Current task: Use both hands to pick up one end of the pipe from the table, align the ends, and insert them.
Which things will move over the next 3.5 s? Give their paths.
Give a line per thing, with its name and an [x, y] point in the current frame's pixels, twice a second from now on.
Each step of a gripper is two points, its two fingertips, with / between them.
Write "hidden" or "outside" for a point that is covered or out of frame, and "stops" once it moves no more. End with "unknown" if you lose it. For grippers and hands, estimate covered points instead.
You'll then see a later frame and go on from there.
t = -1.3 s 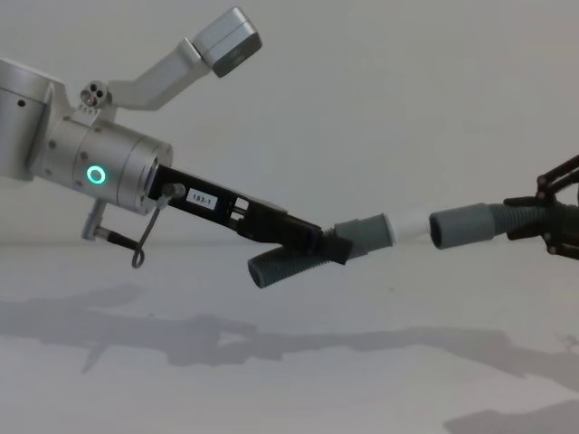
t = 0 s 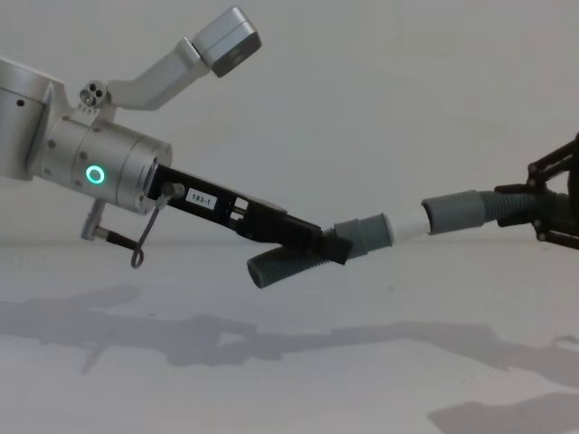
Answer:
gray corrugated pipe with white connector: [336, 246] [336, 246] [336, 246] [335, 246] [335, 245] [331, 247] [325, 250] [322, 252]
gray corrugated pipe with socket end: [497, 210] [497, 211] [496, 212] [489, 209] [482, 206] [469, 205] [453, 204] [444, 202]
robot's right gripper: [499, 215]/[496, 197] [495, 217]/[493, 198] [500, 217]/[497, 199] [497, 213]/[495, 195] [488, 209]/[485, 190] [471, 215]/[468, 196] [448, 213]/[444, 194] [437, 215]/[433, 196]

